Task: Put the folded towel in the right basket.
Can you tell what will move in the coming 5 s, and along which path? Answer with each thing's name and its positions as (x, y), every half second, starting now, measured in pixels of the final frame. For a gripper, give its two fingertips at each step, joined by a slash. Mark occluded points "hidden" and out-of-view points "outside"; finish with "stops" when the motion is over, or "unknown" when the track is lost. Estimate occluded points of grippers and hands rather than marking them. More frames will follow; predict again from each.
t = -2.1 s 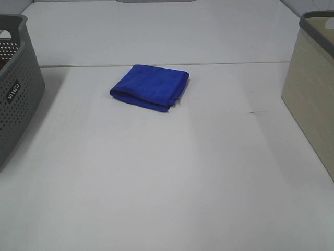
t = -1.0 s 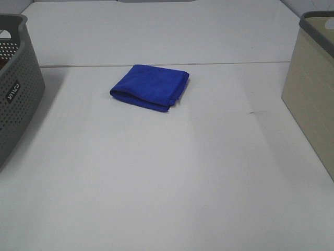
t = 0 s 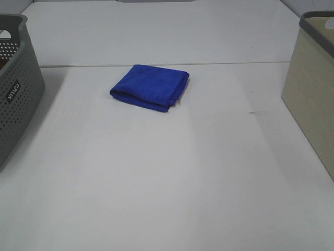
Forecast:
folded blue towel: (150, 87) (150, 87) (150, 87) (150, 87) (150, 87) (150, 87) (150, 87) (150, 87) (150, 87) (142, 84) (135, 83)
black robot gripper: outside outside outside outside outside (175, 35)/(210, 66) (170, 55)/(202, 83) (166, 69)/(193, 96) (164, 72)/(187, 99) (149, 79)/(163, 97) (147, 83)/(152, 90)

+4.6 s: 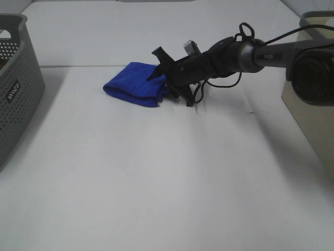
folded blue towel: (139, 84) (134, 83) (154, 71) (267, 38) hidden hidden hidden hidden hidden hidden hidden
black robot gripper: (147, 80)/(159, 96) (148, 84)/(150, 88) (157, 49)/(159, 52) outside outside outside outside outside outside outside outside

